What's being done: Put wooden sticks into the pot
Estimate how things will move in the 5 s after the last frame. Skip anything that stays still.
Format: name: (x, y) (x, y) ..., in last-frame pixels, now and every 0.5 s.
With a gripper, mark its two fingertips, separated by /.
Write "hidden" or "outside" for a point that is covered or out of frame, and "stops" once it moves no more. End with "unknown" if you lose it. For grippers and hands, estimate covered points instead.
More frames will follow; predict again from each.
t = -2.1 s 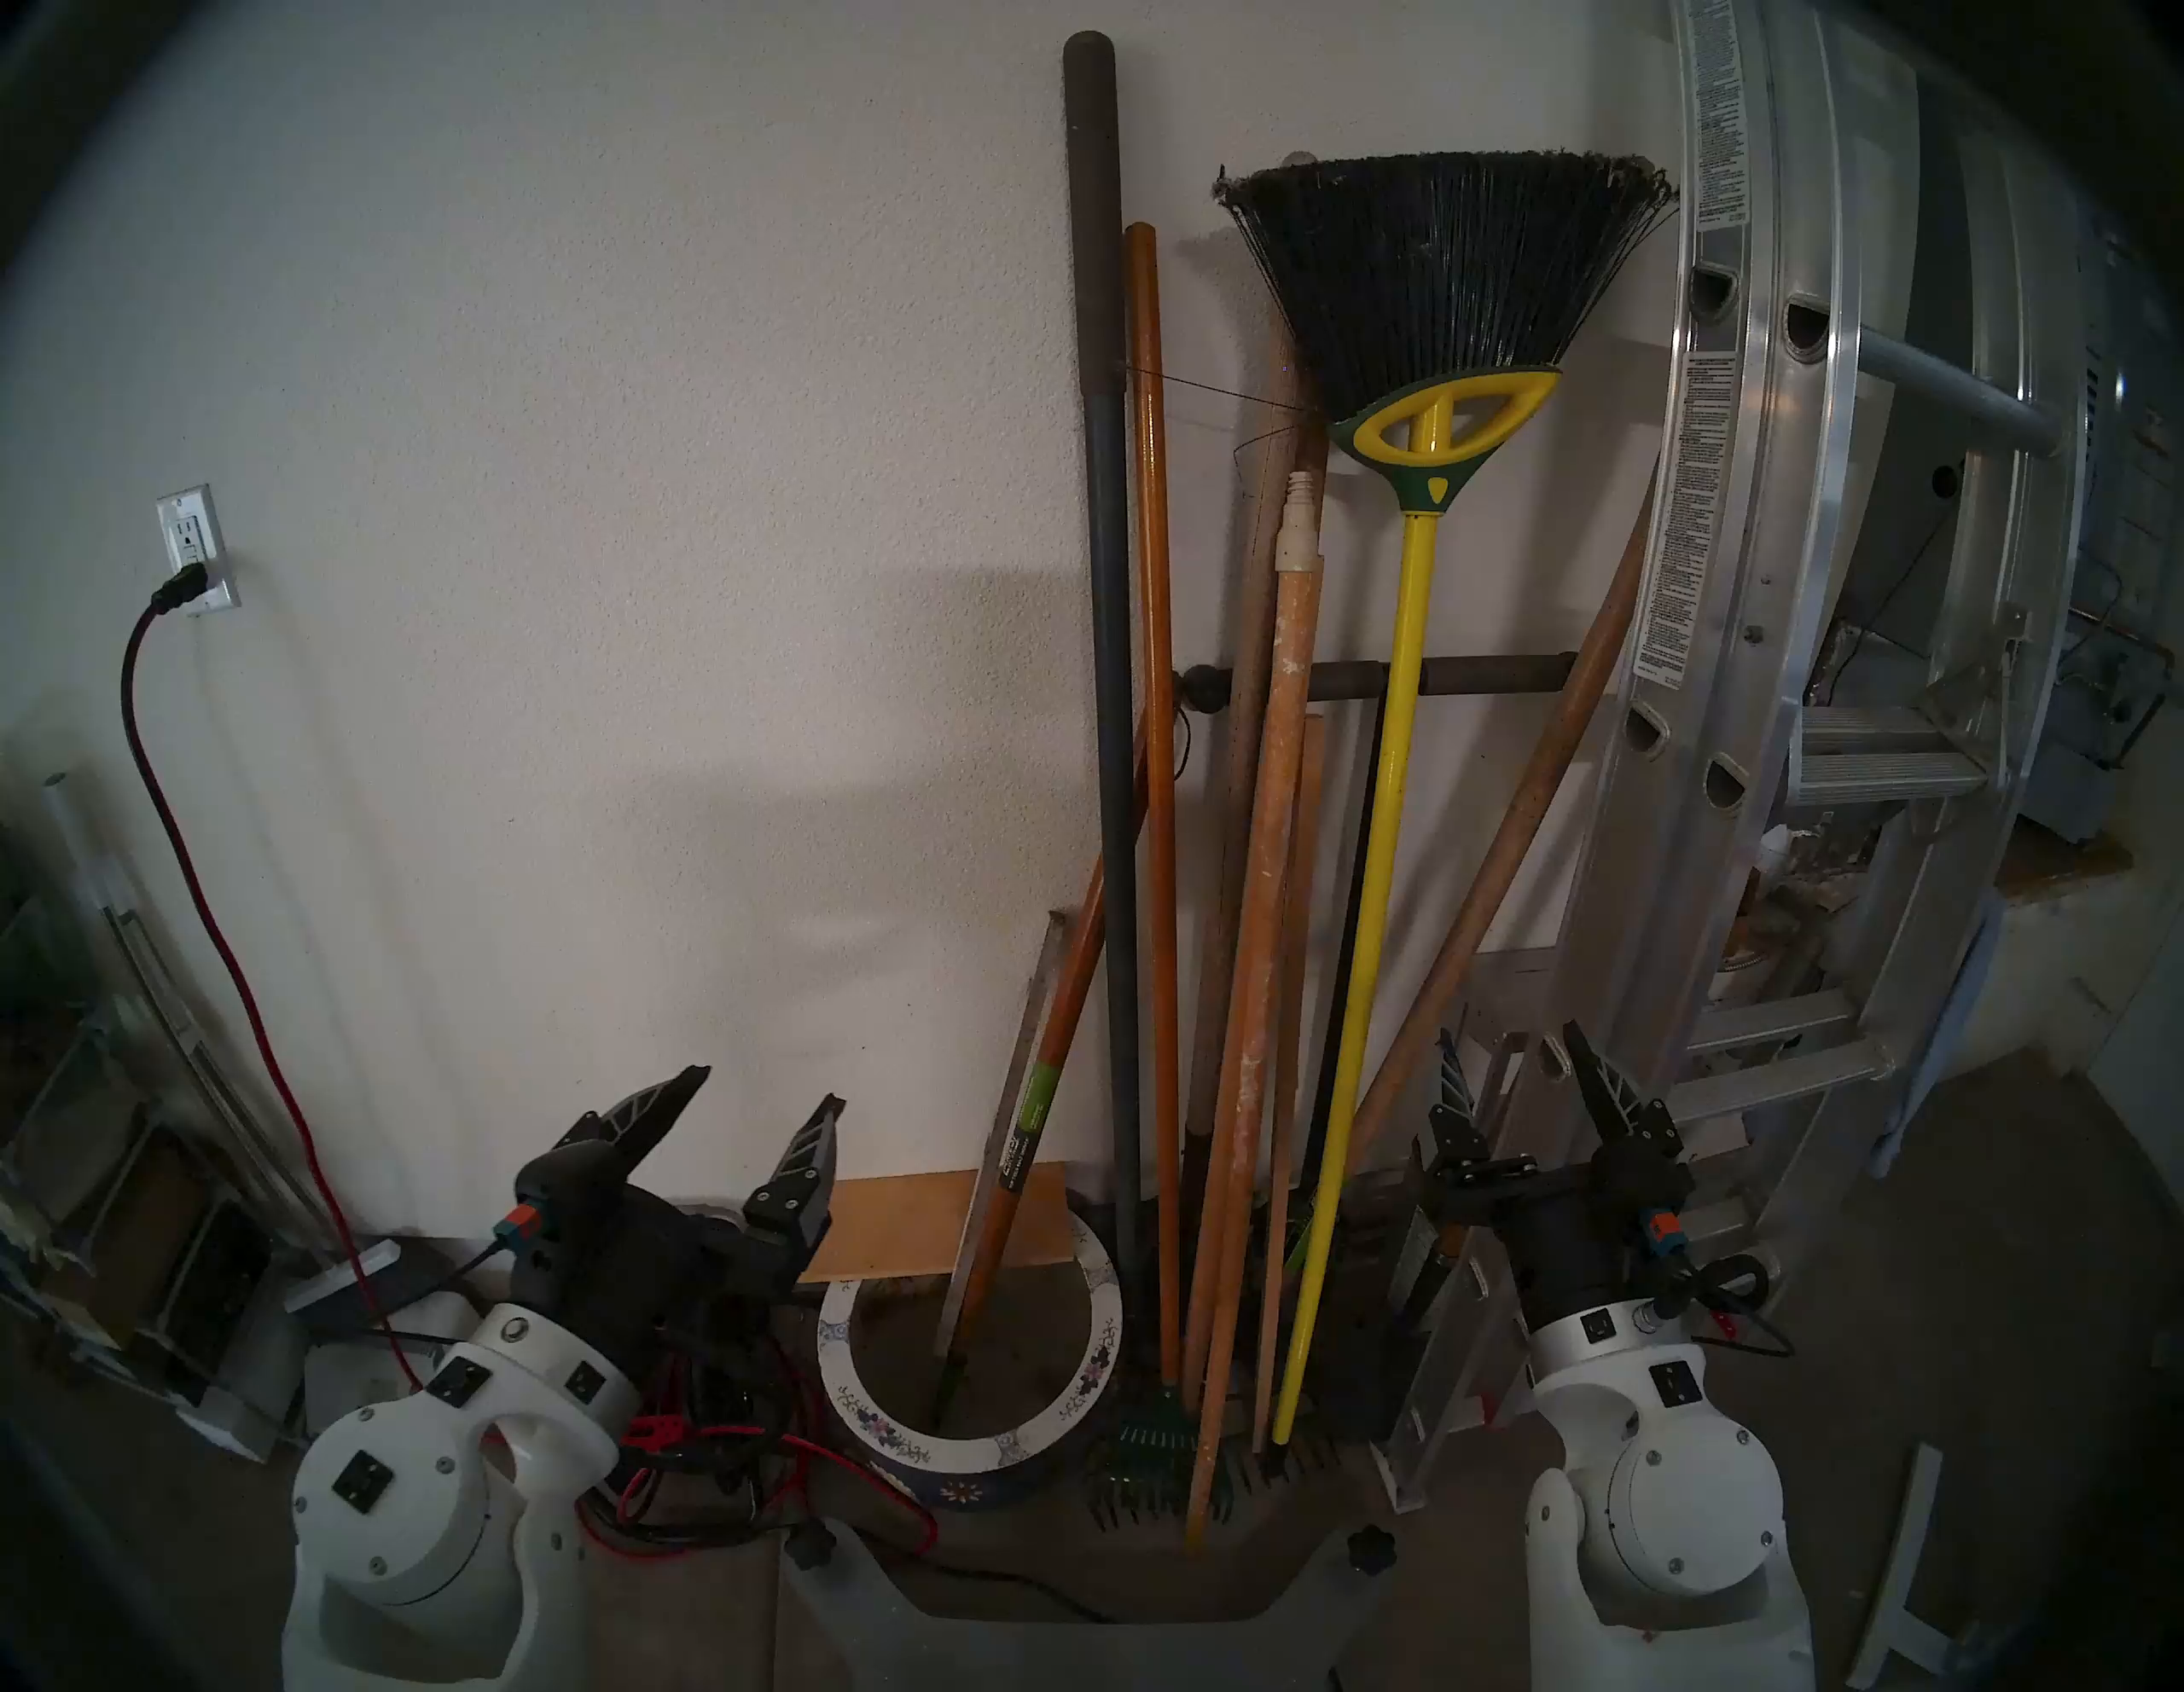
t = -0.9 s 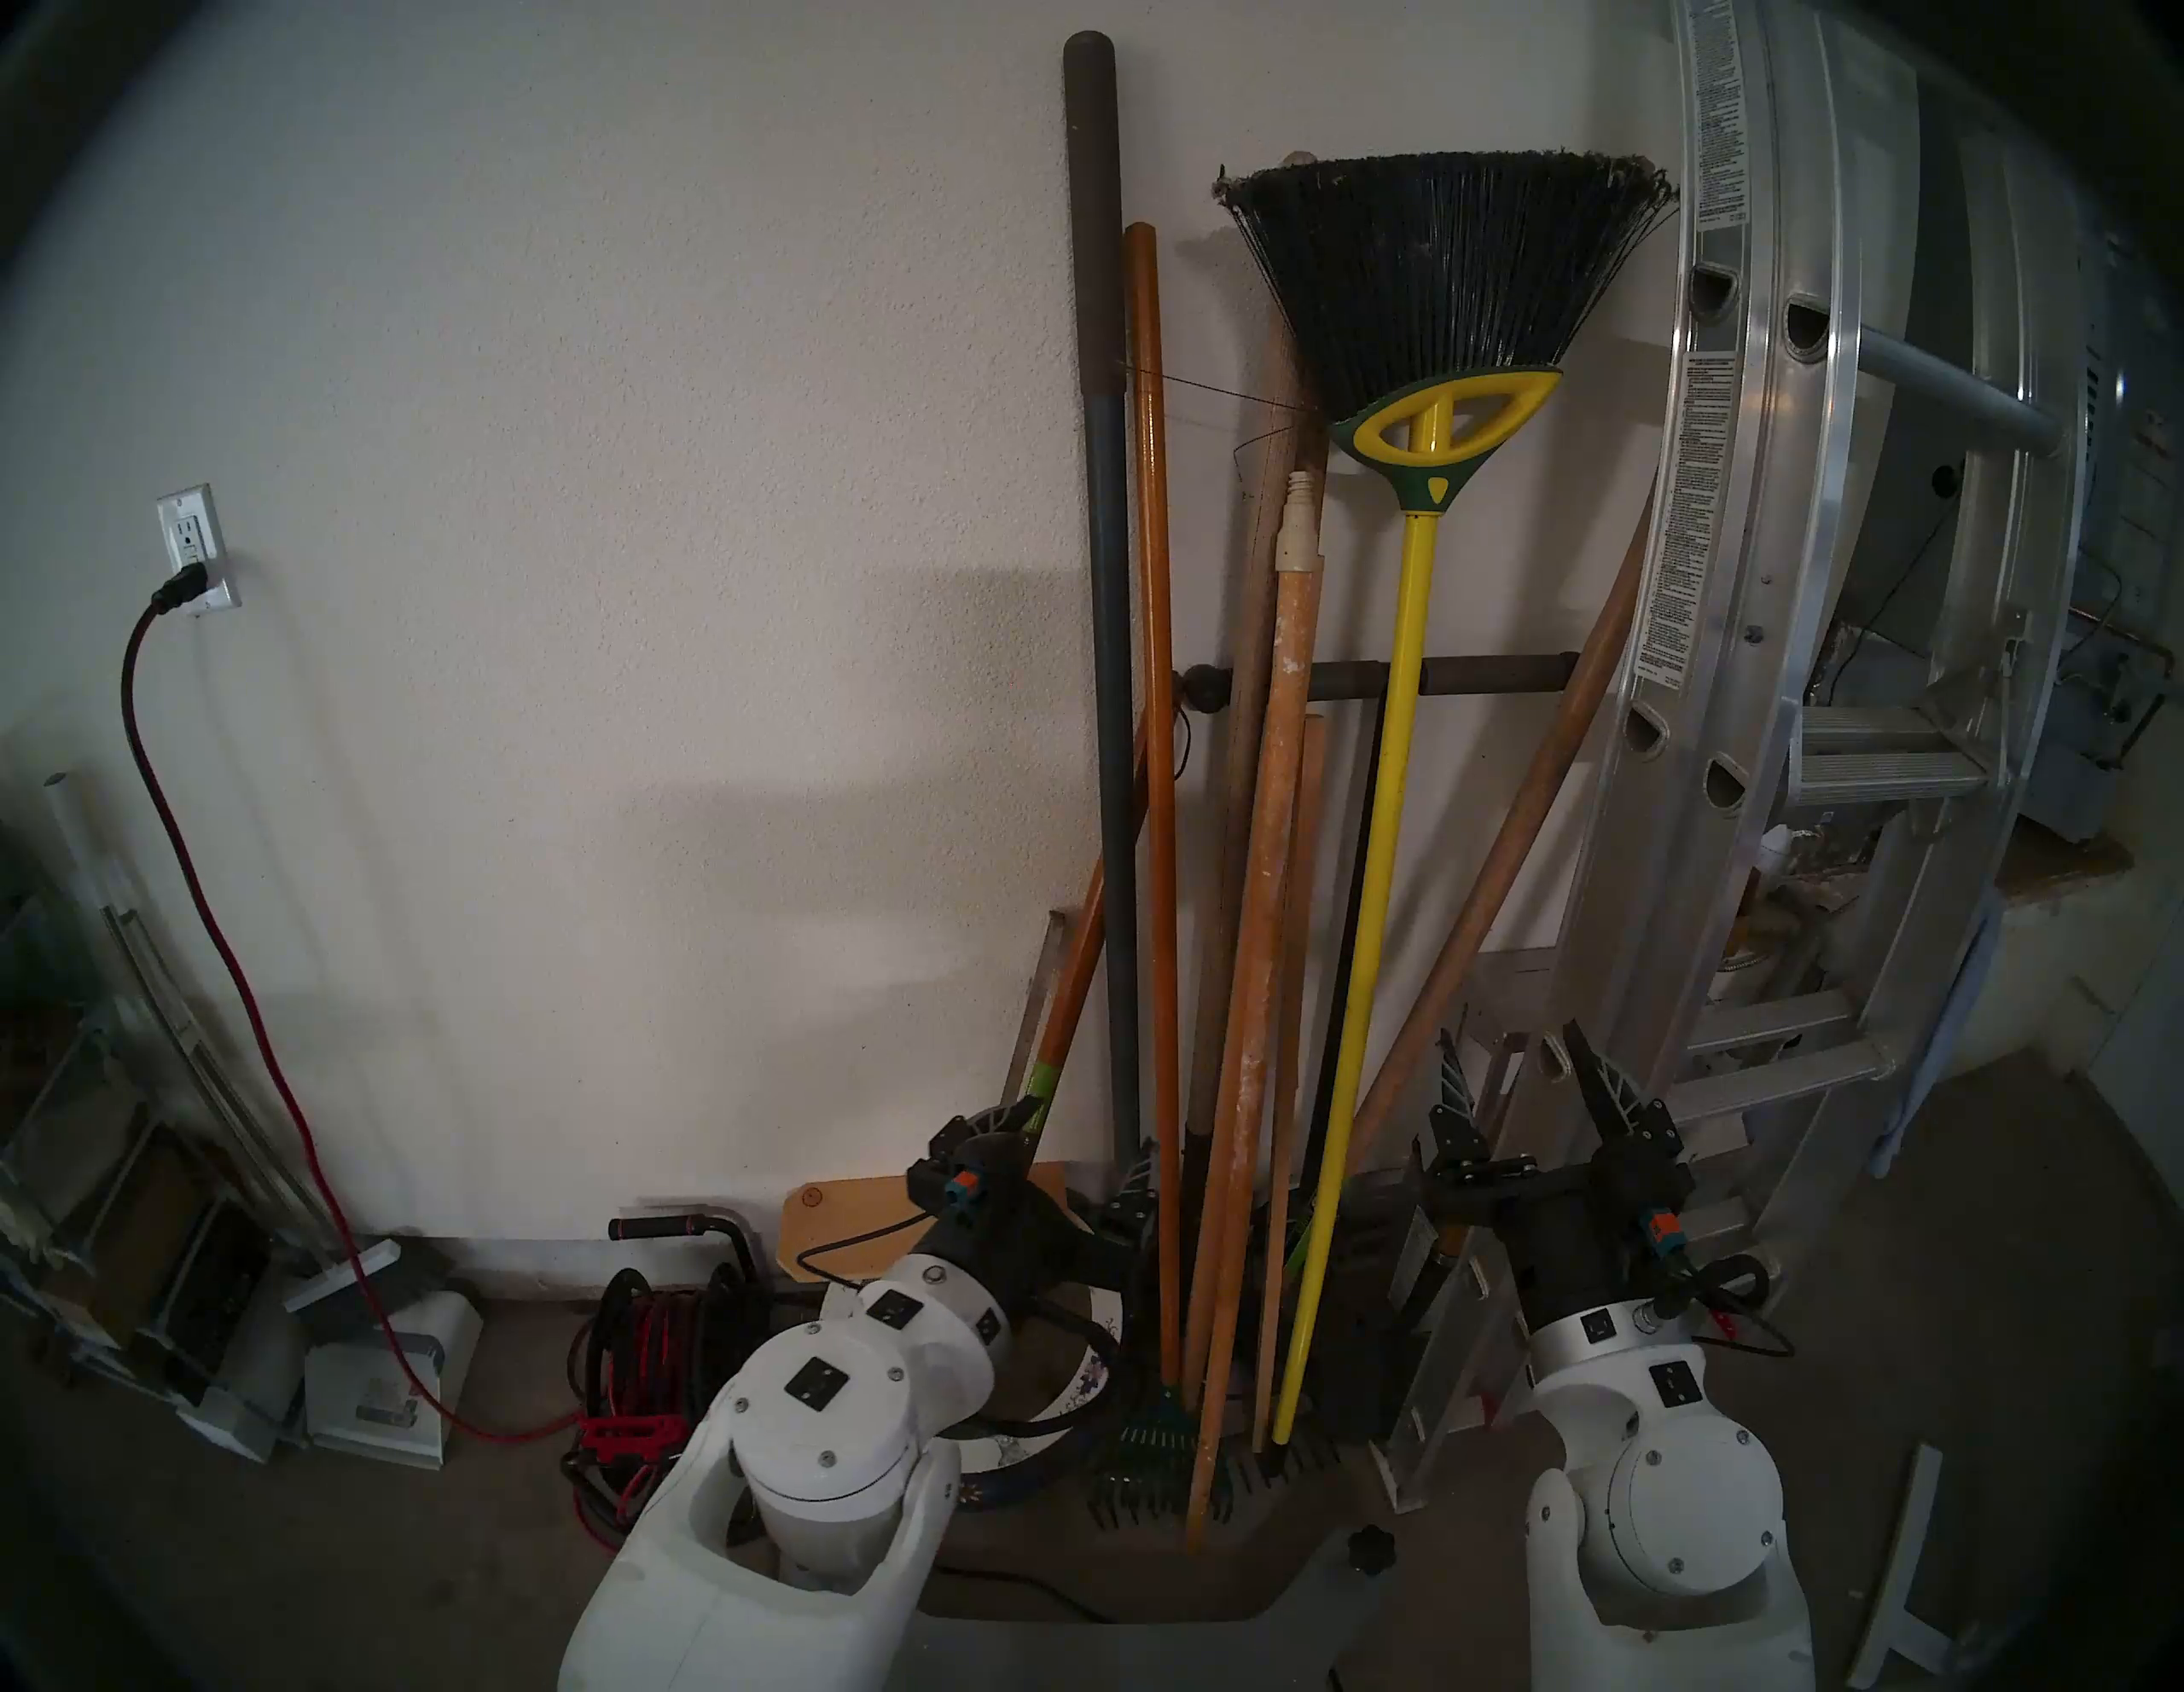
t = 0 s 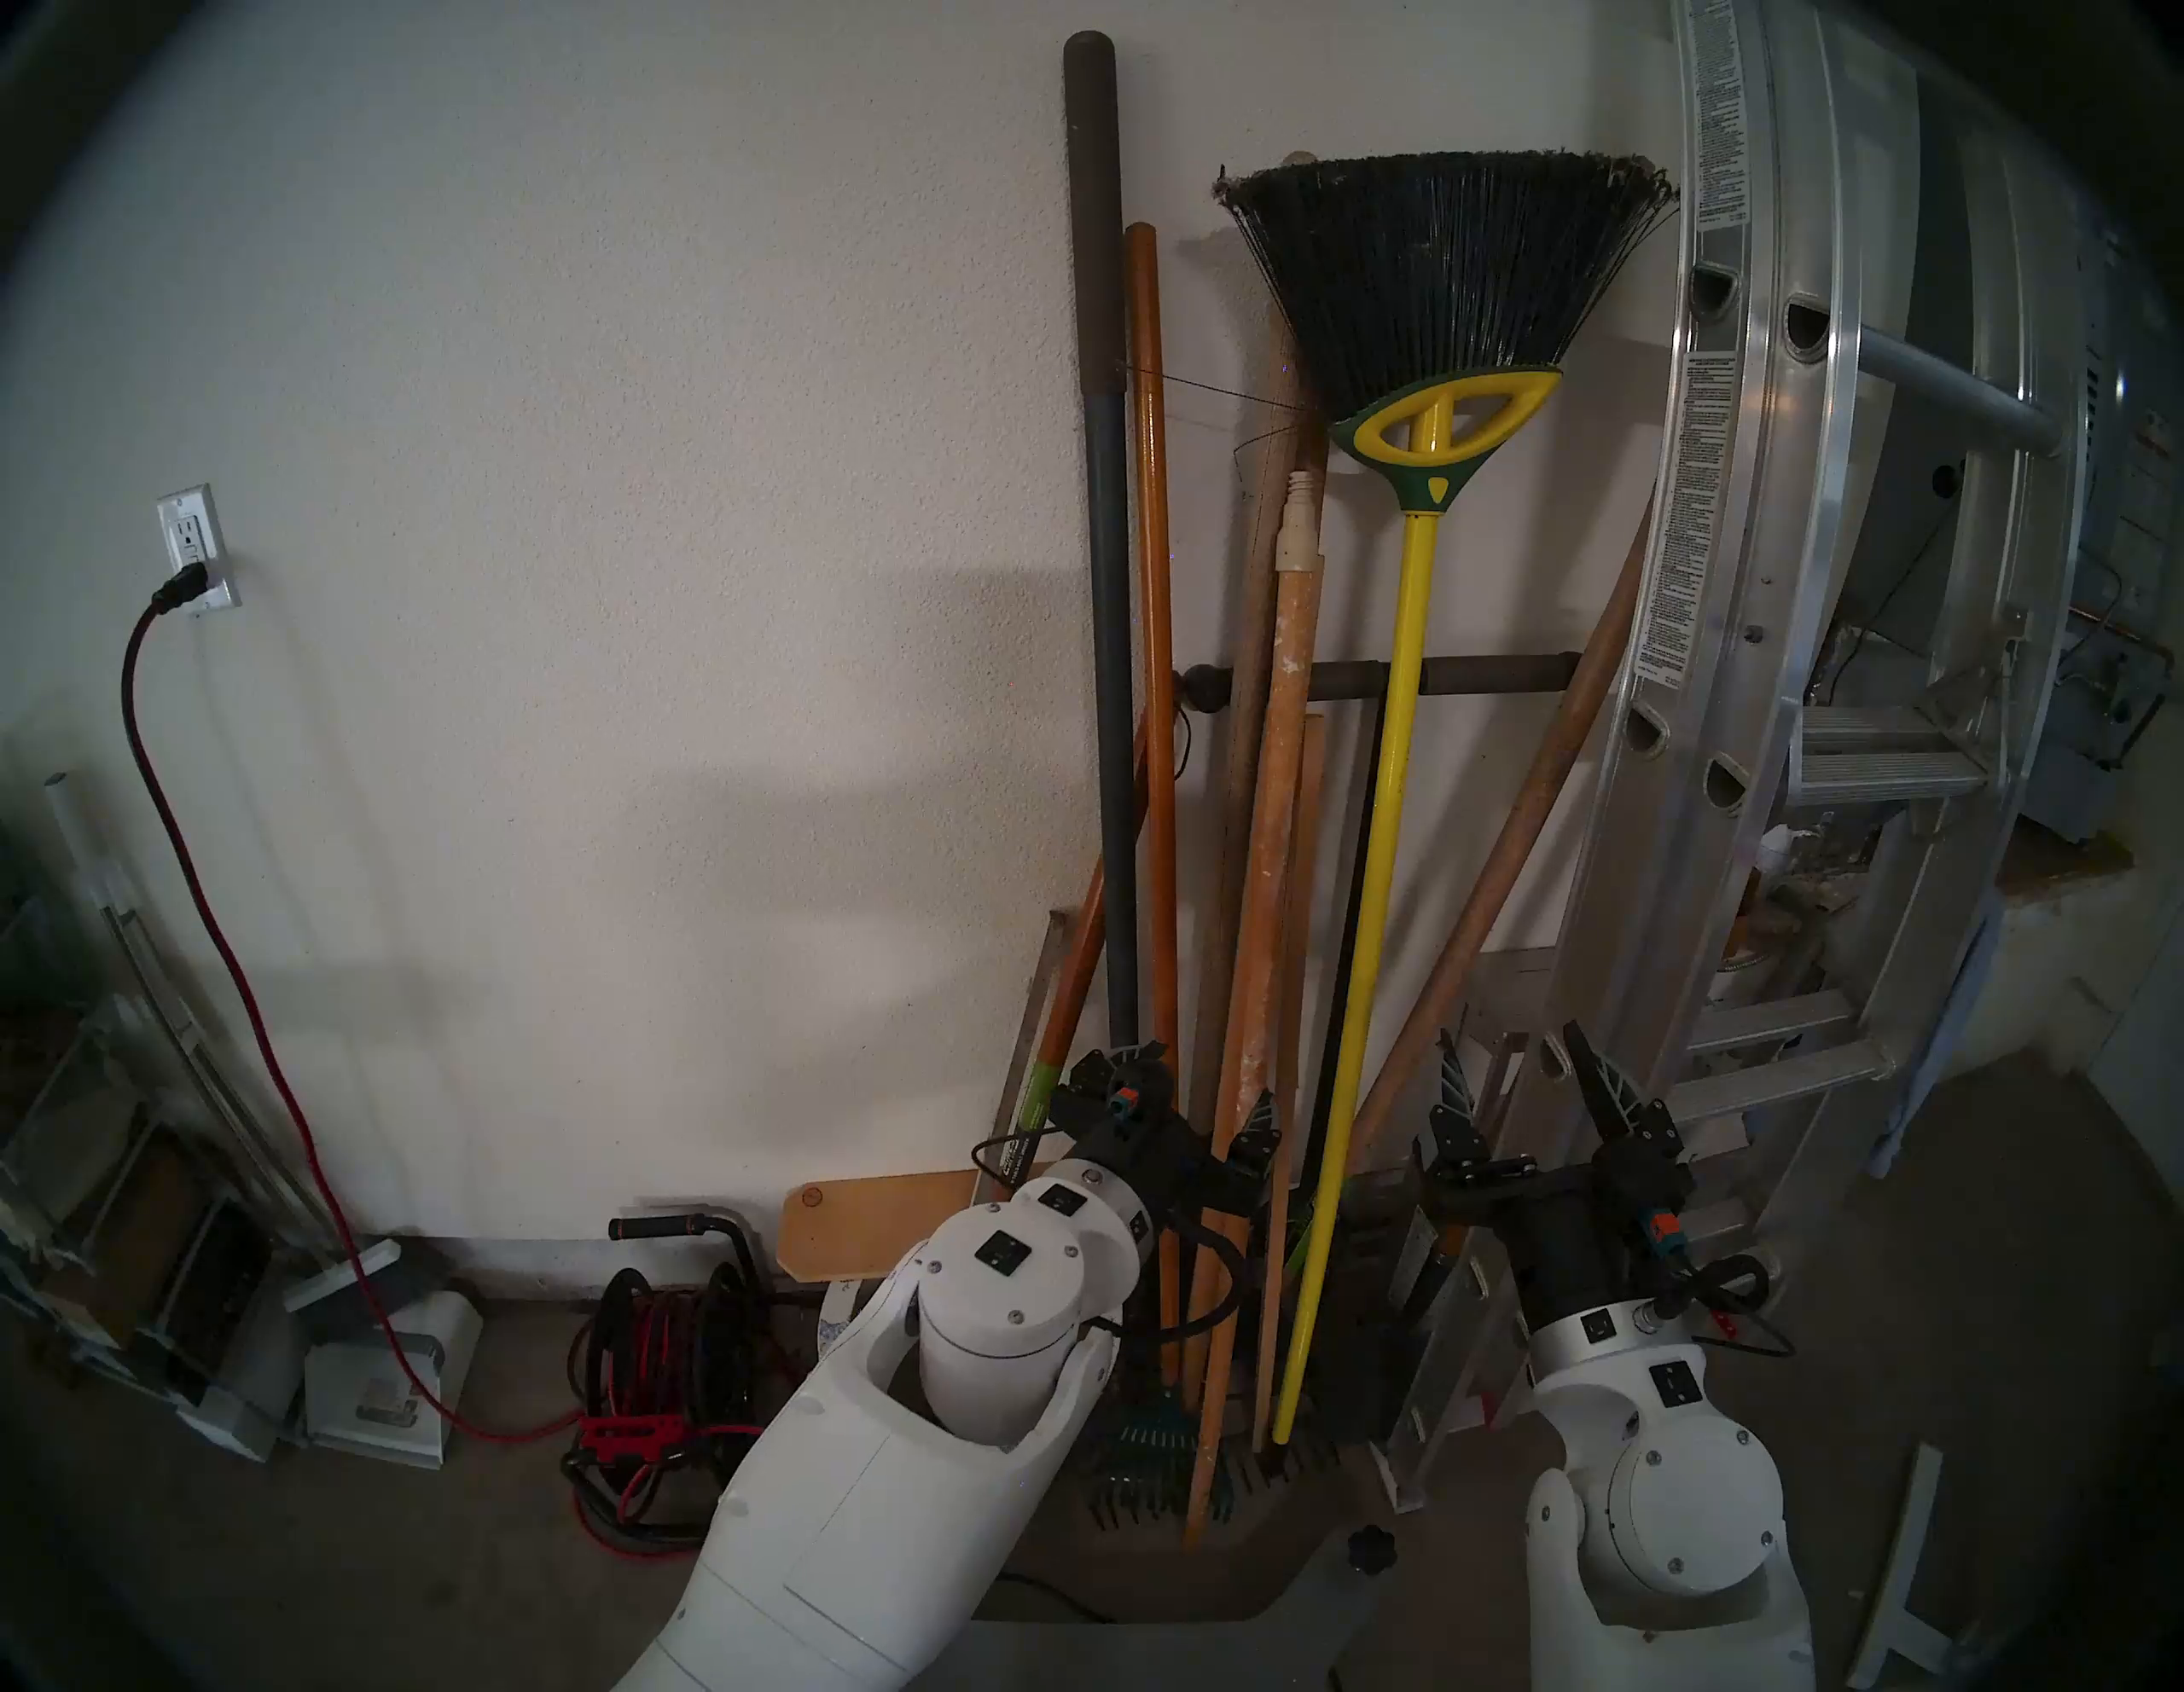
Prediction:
wooden stick with threaded tip: (1252, 996) (1252, 996) (1252, 996) (1262, 996) (1281, 996) (1240, 980) (1178, 960) (1193, 898) (1199, 805) (1183, 708) (1144, 652)
robot's left gripper: (1167, 1046)/(1264, 1087) (1215, 1022)/(1308, 1062) (1234, 1019)/(1322, 1055) (1225, 1013)/(1309, 1043) (1274, 1014)/(1297, 1020) (1233, 1004)/(1254, 1006) (1169, 996)/(1189, 999) (1183, 963)/(1205, 965) (1190, 913)/(1213, 915) (1199, 840)/(1225, 840) (1165, 785)/(1195, 784)

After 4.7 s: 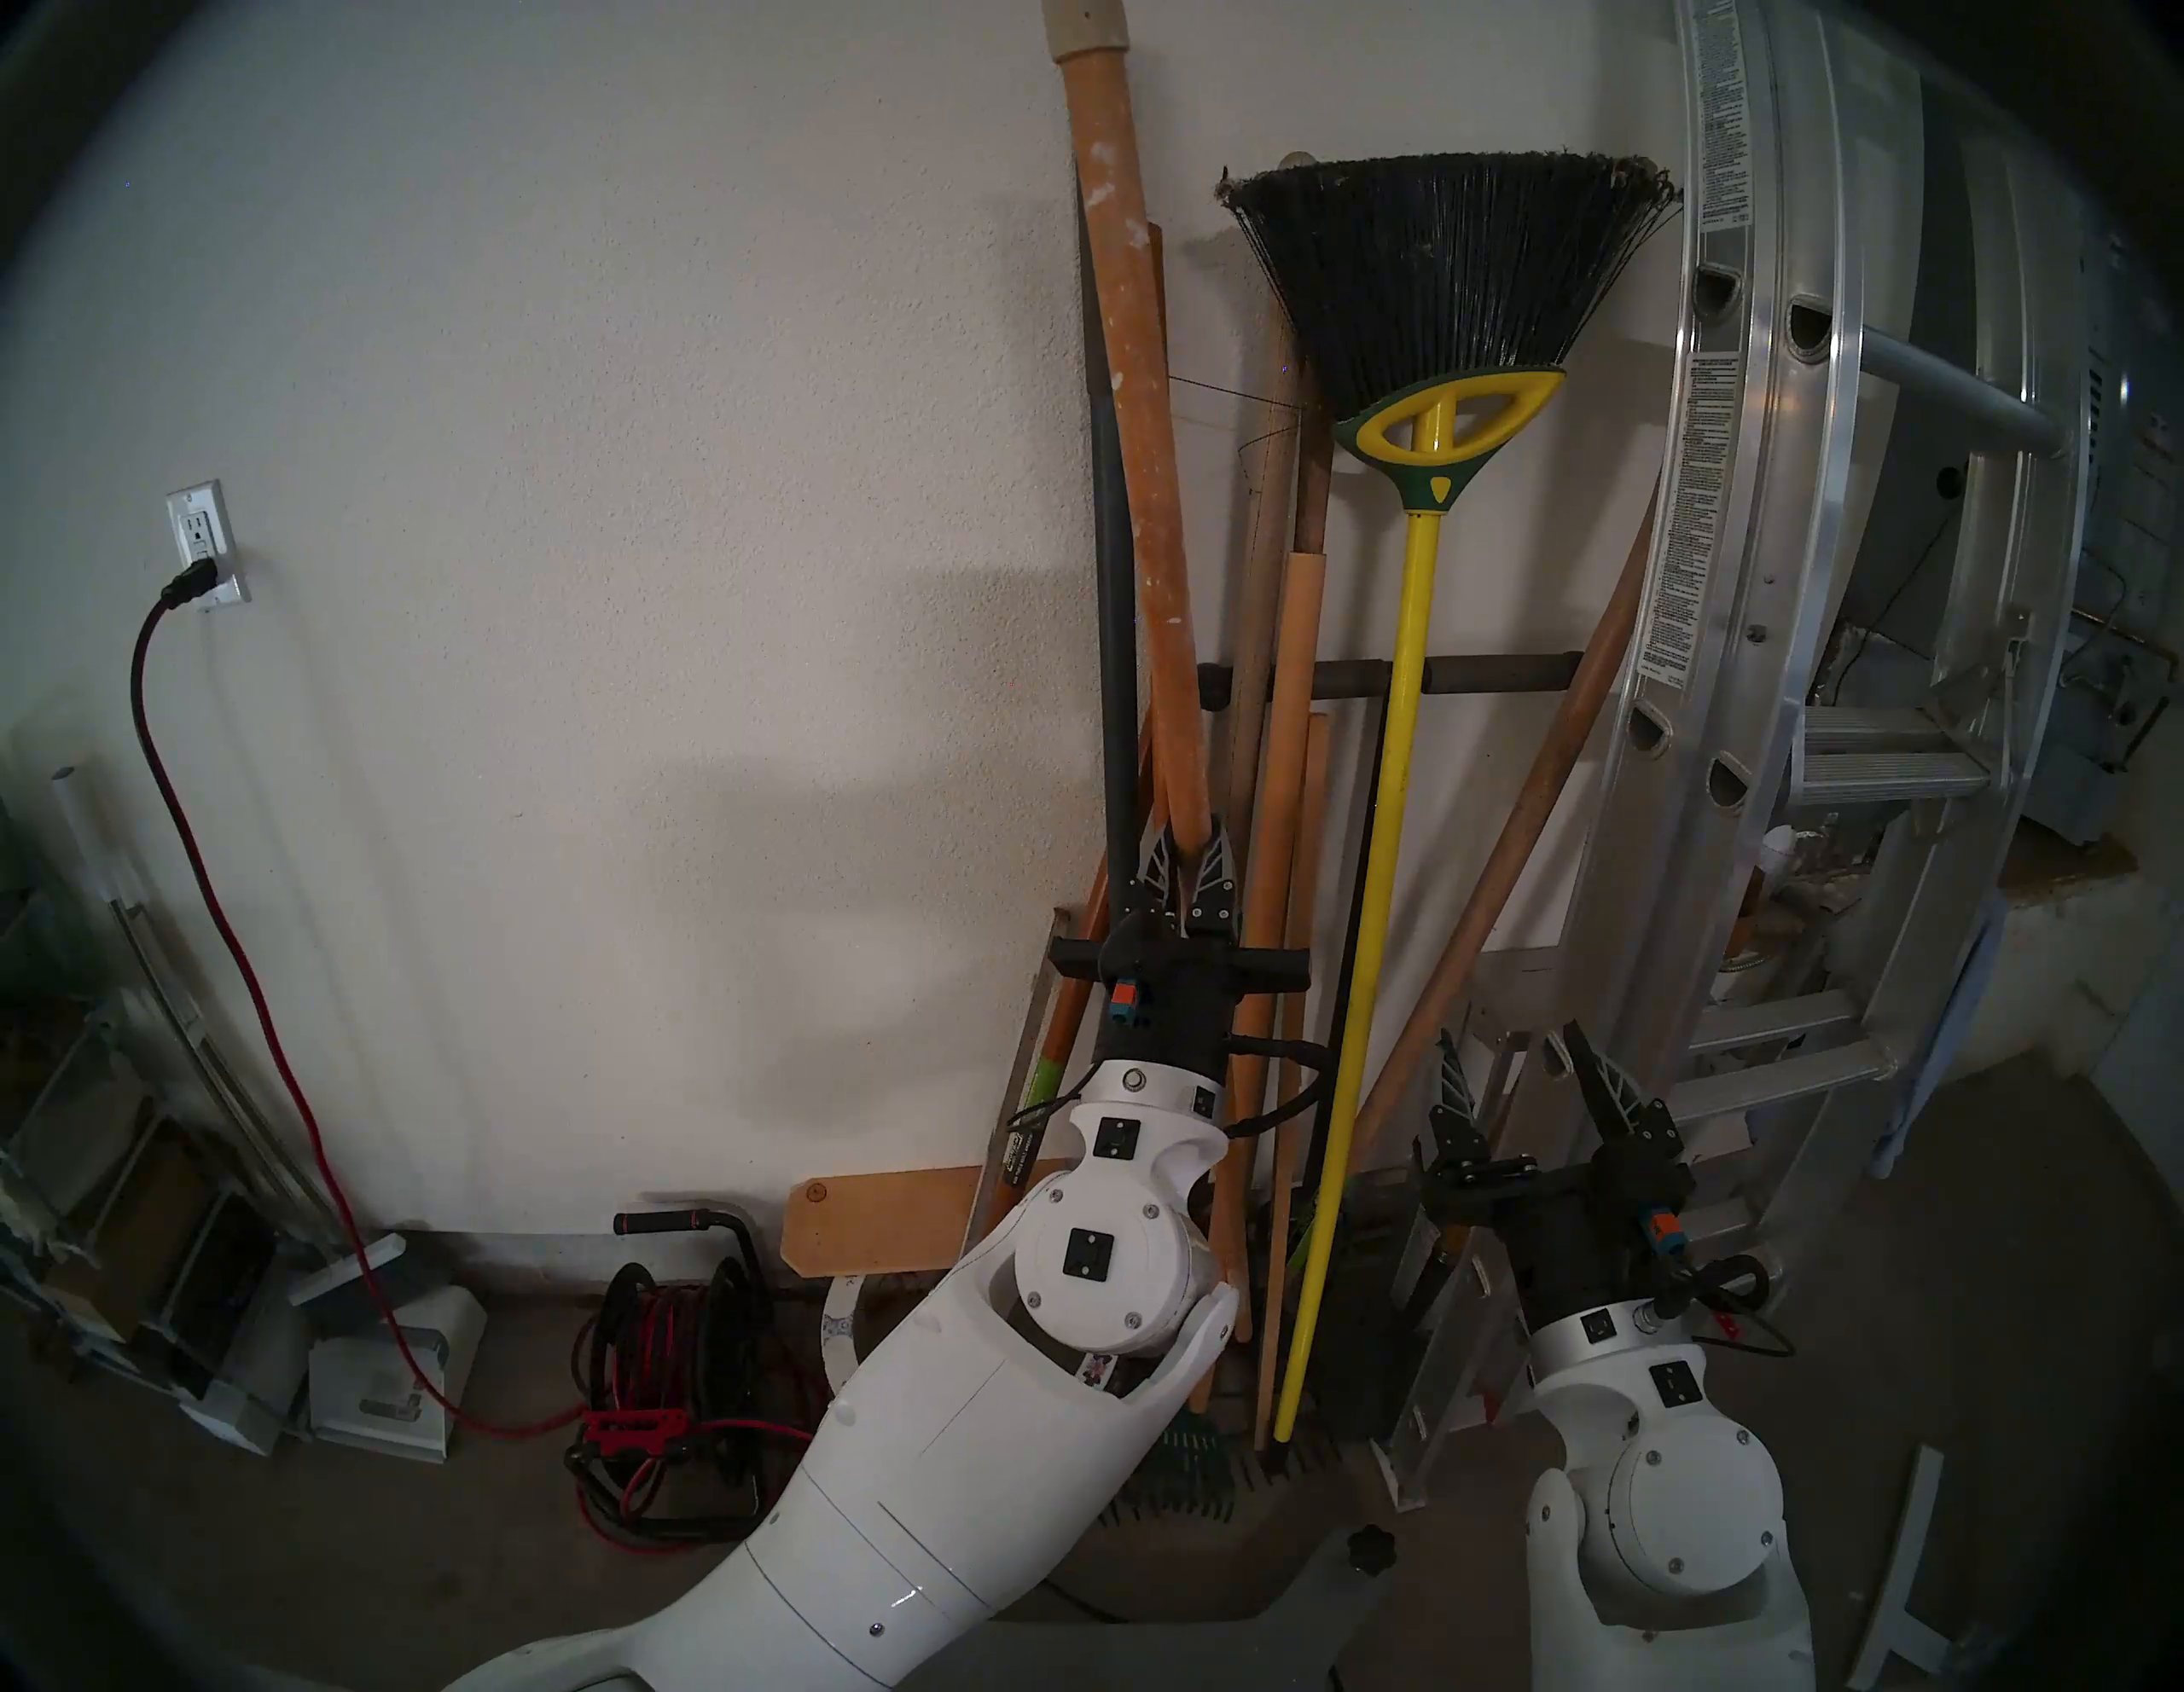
wooden stick with threaded tip: (1170, 665) (1122, 641) (1051, 605) (904, 572) (759, 597) (641, 654) (555, 733) (515, 745) (557, 724) (648, 719) (752, 733)
robot's left gripper: (1188, 812)/(1216, 811) (1145, 773)/(1176, 772) (1098, 734)/(1132, 731) (946, 618)/(983, 612) (736, 571)/(774, 560) (653, 675)/(689, 667) (578, 793)/(612, 787) (538, 815)/(572, 812) (559, 763)/(592, 764) (677, 749)/(706, 751) (774, 748)/(802, 751)

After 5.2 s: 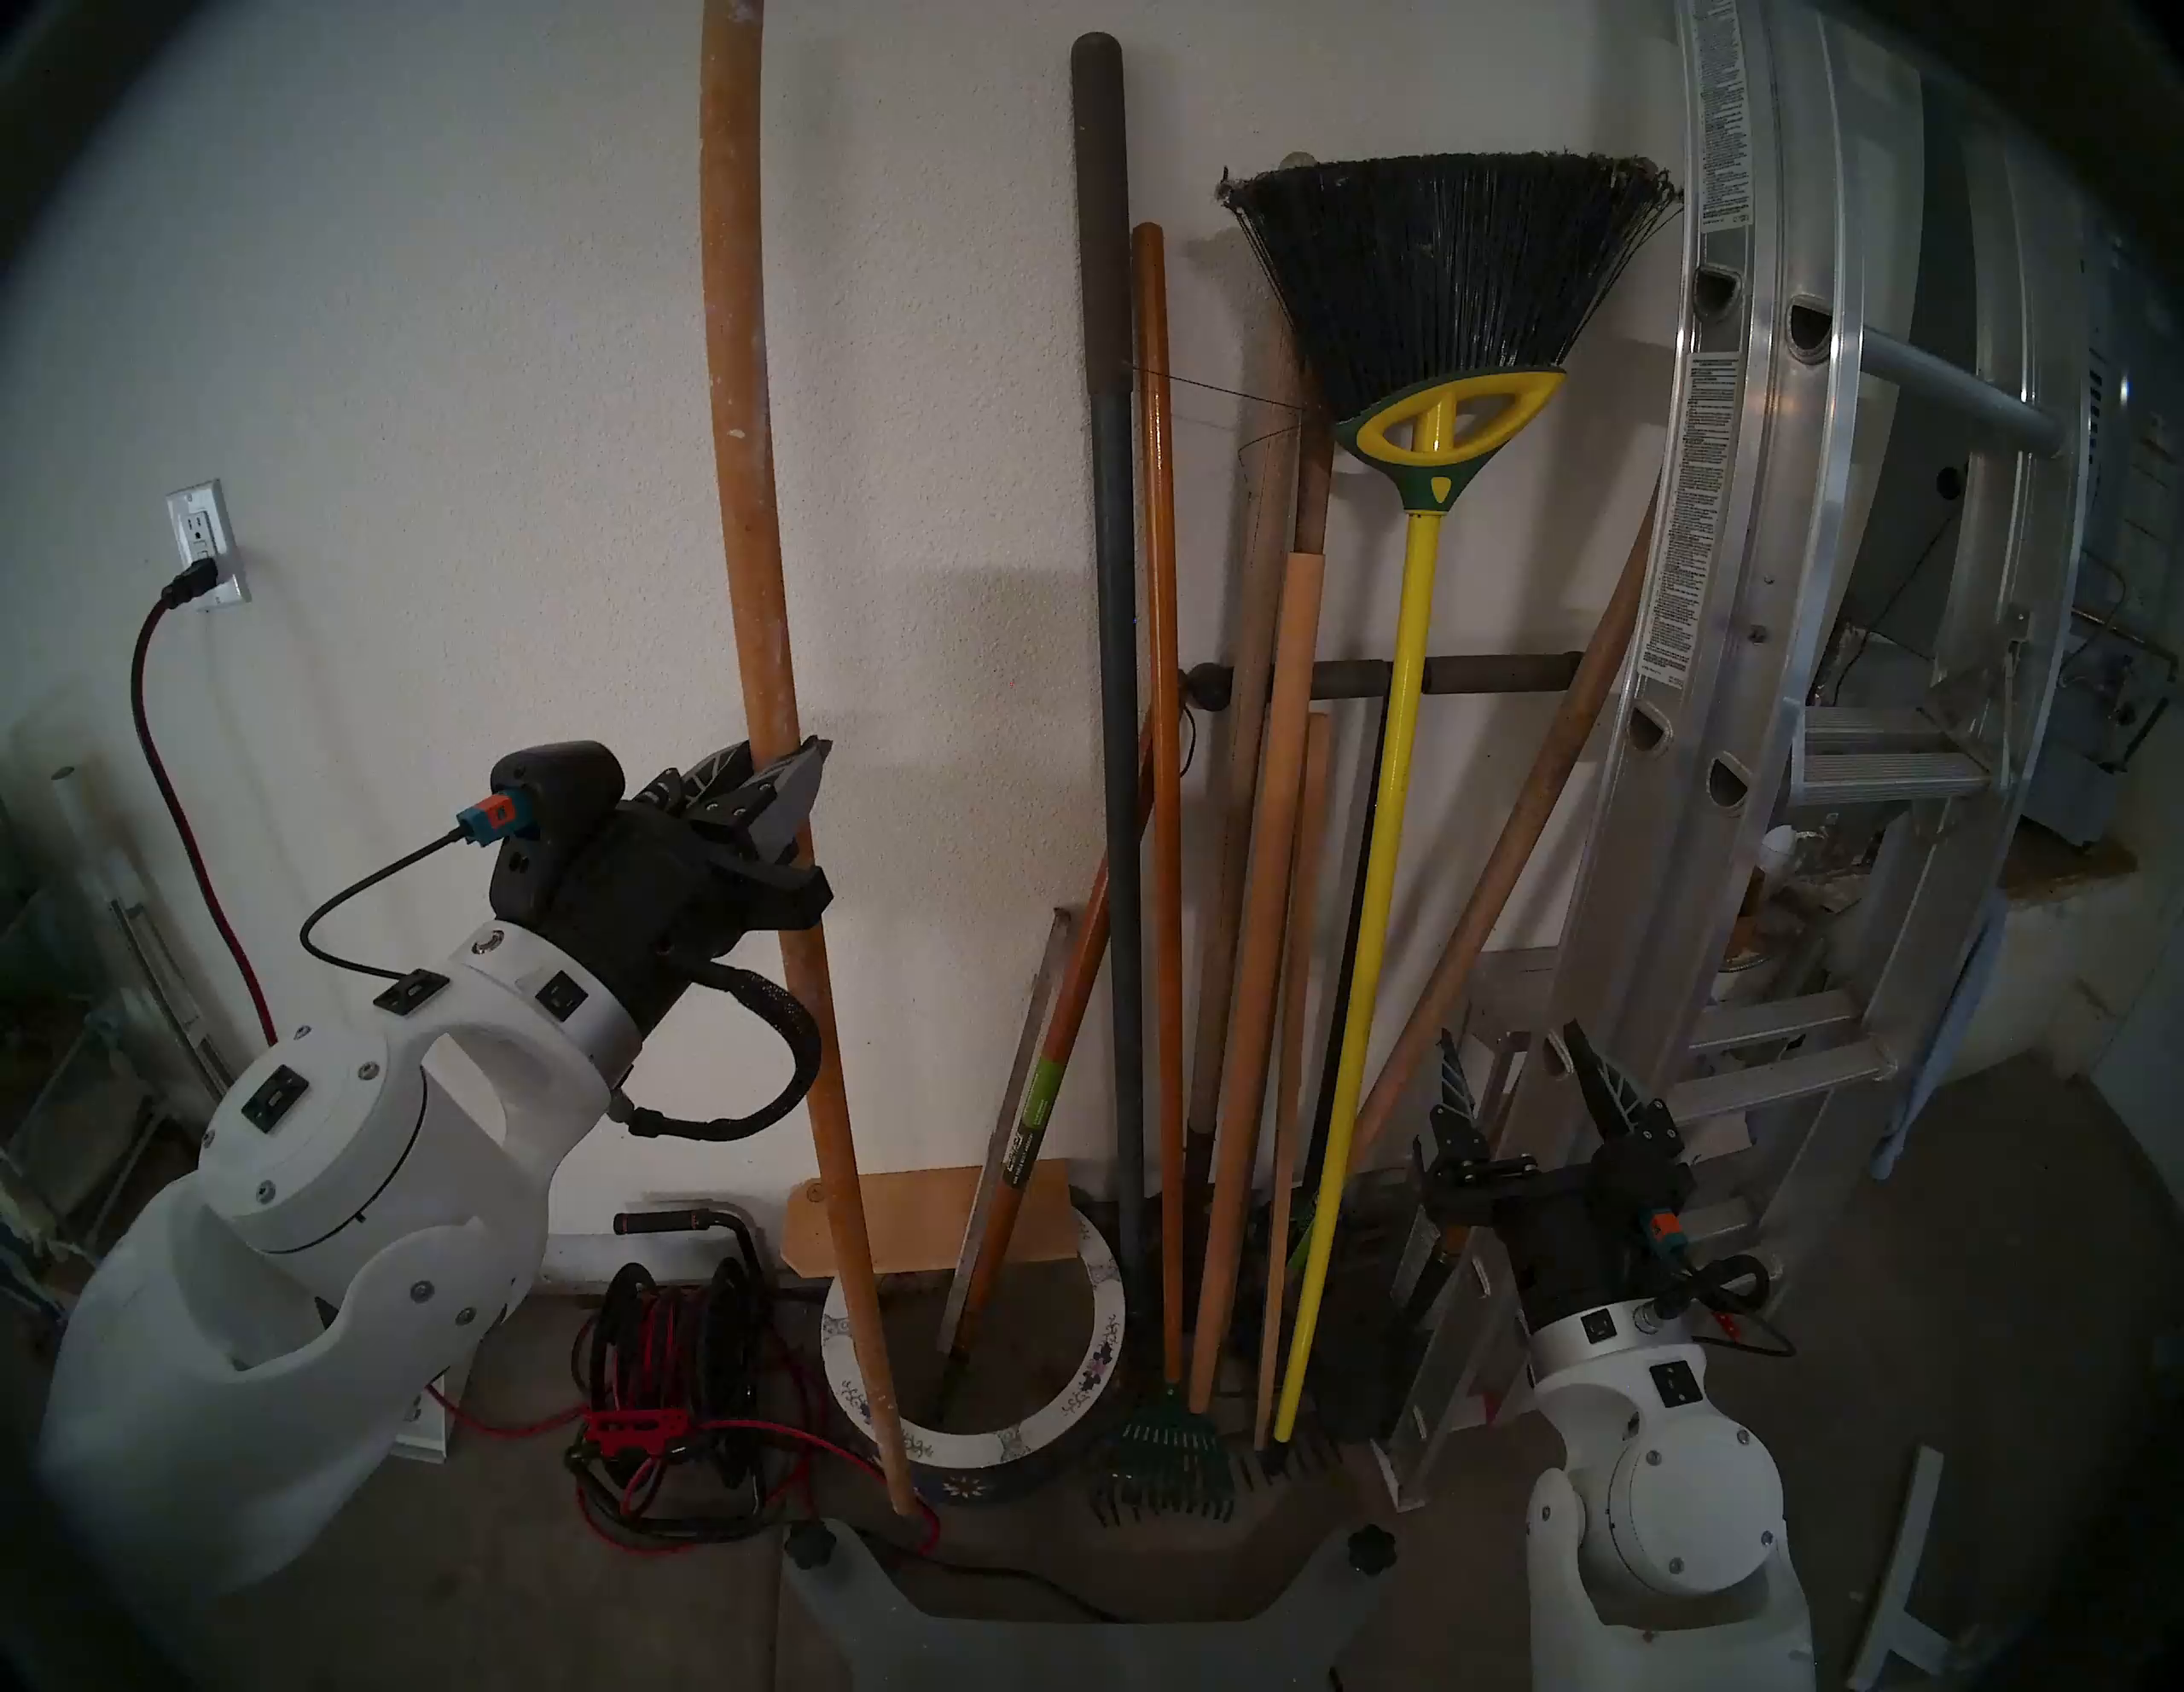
wooden stick with threaded tip: (775, 733) (764, 672) (785, 638) (775, 652) (764, 665) (768, 665) (764, 812) (781, 904) (801, 901) (839, 901) (853, 901)
robot's left gripper: (787, 734)/(816, 737) (774, 632)/(803, 630) (794, 599)/(822, 597) (785, 631)/(812, 632) (789, 717)/(815, 720) (804, 822)/(828, 825) (822, 954)/(844, 958) (821, 1026)/(842, 1029) (817, 979)/(836, 979) (848, 941)/(866, 940) (848, 937)/(879, 935)

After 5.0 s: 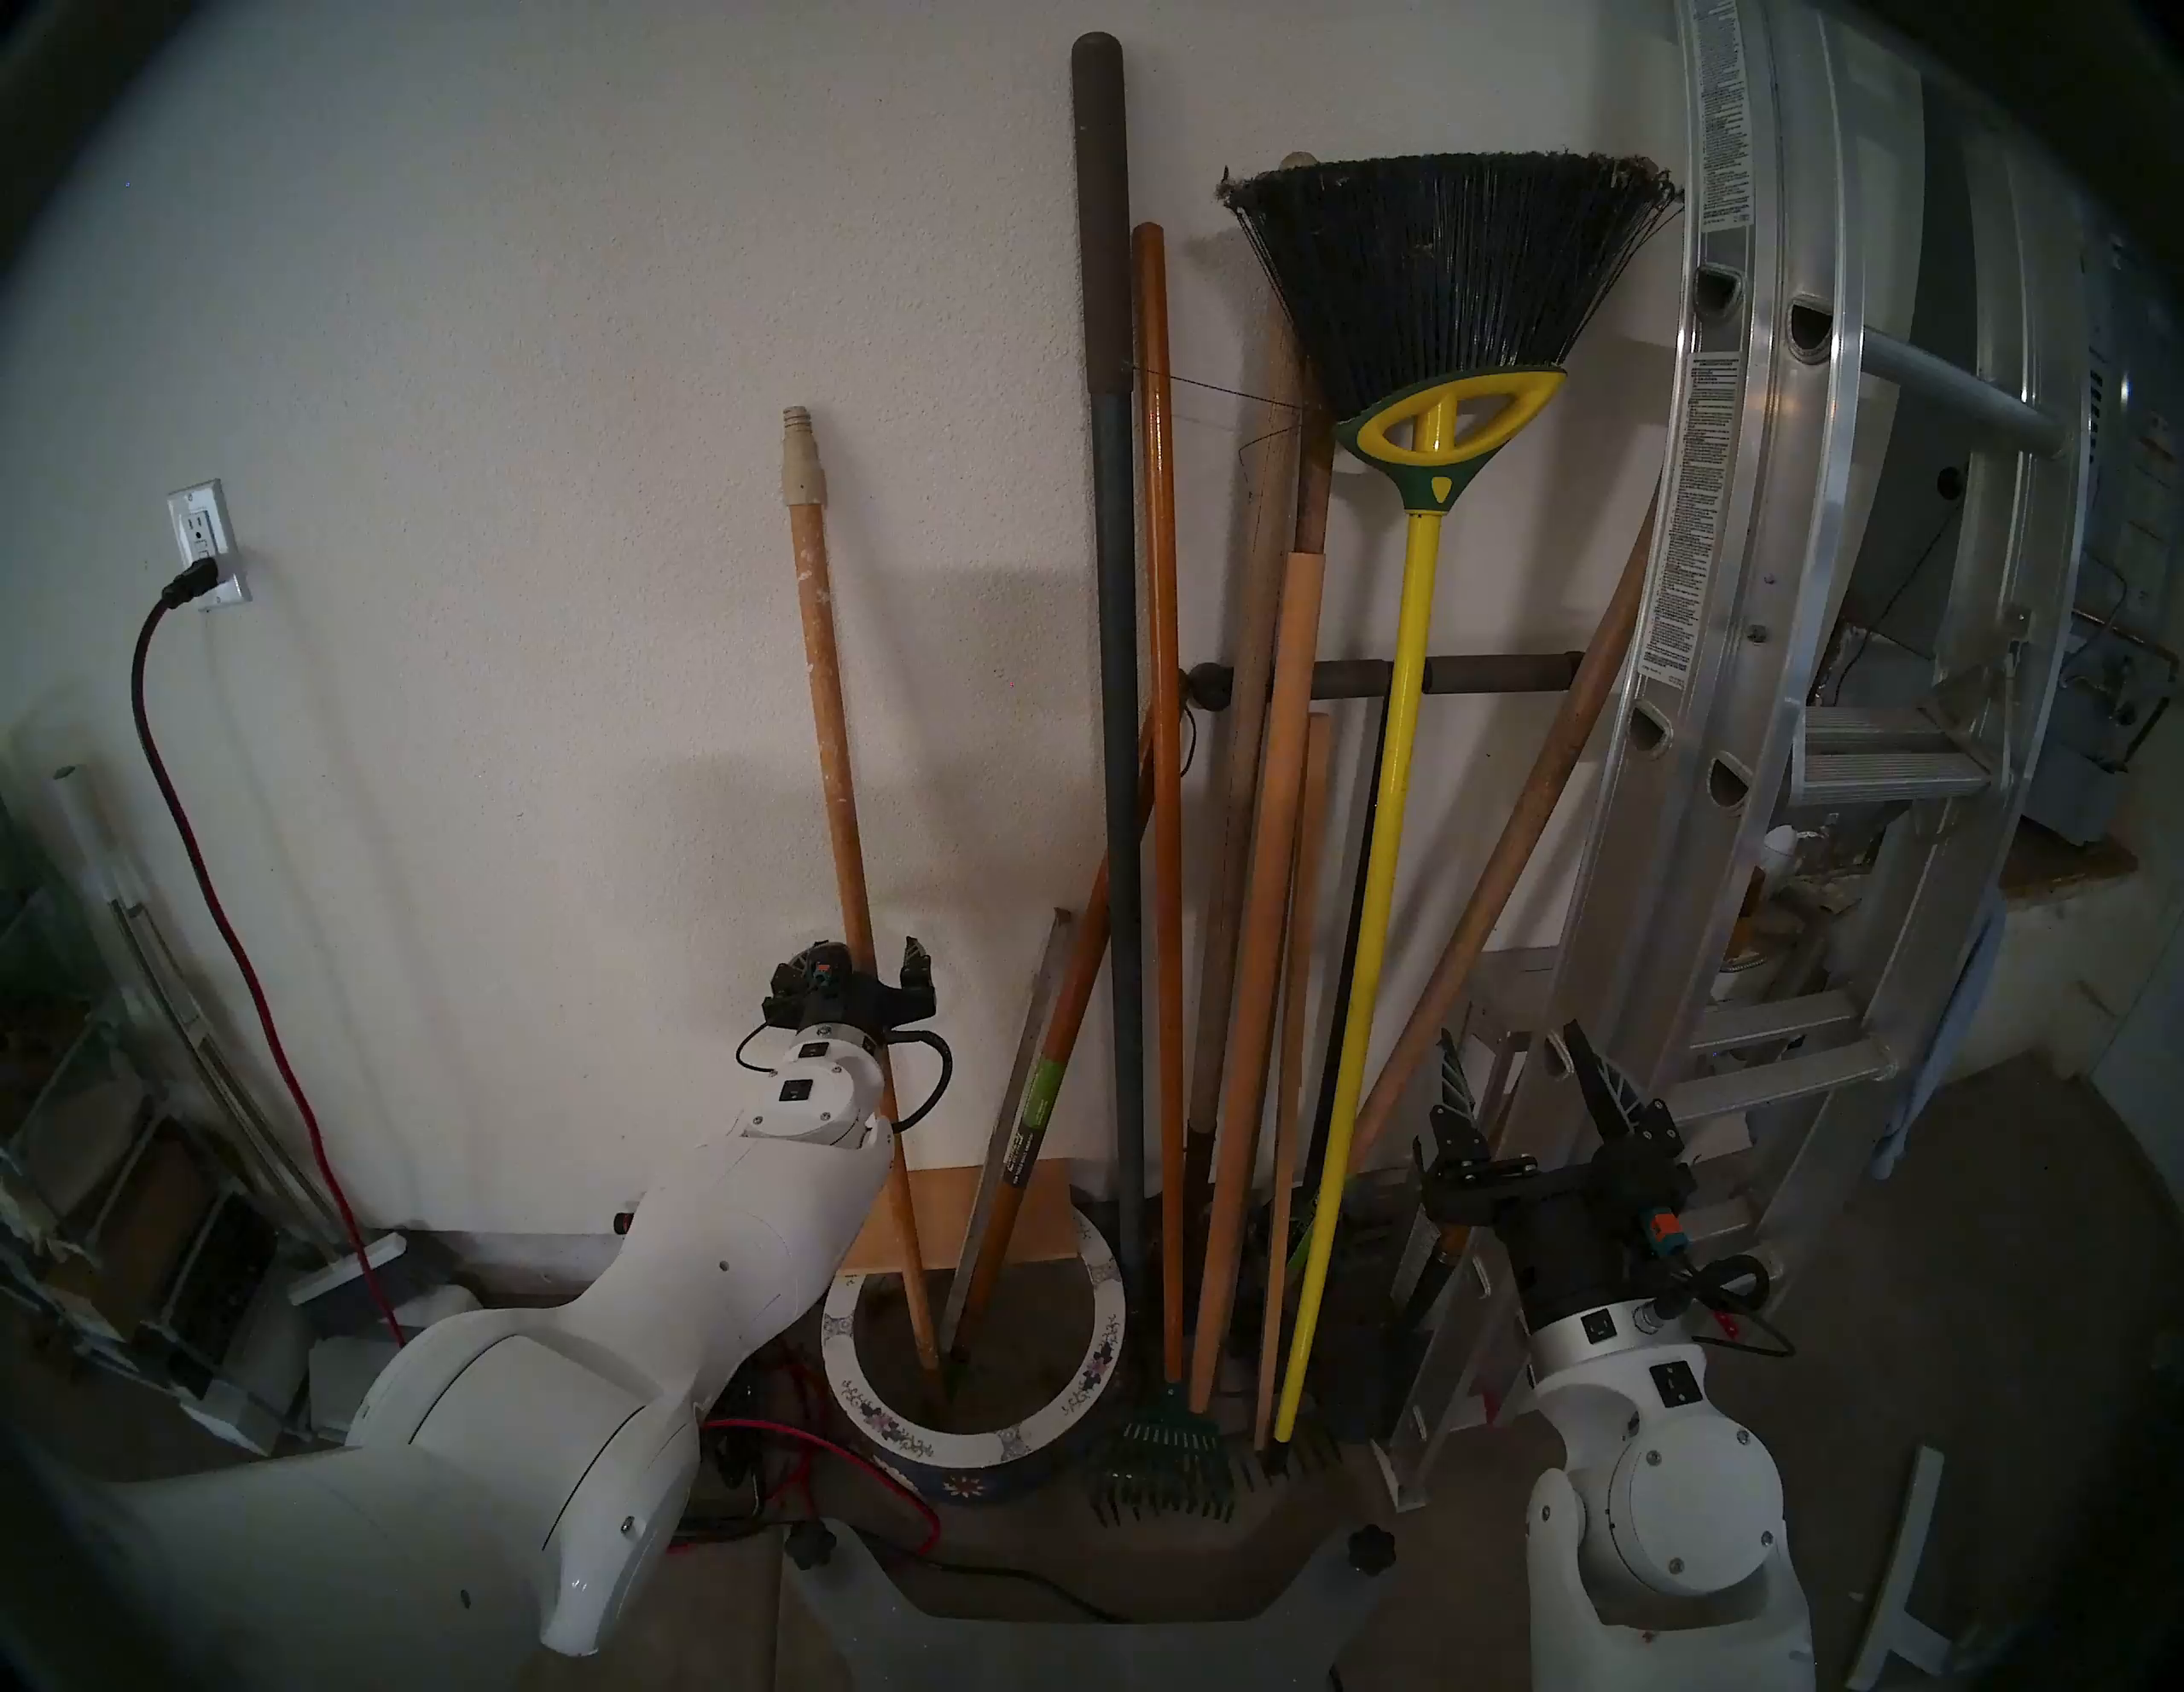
robot's left gripper: (848, 937)/(879, 935) (788, 874)/(873, 870) (730, 853)/(823, 853) (701, 855)/(799, 861) (627, 824)/(735, 837) (649, 842)/(760, 862) (779, 939)/(890, 962) (779, 989)/(894, 1006) (694, 1005)/(813, 1011) (642, 1036)/(764, 1034) (597, 1072)/(726, 1062)

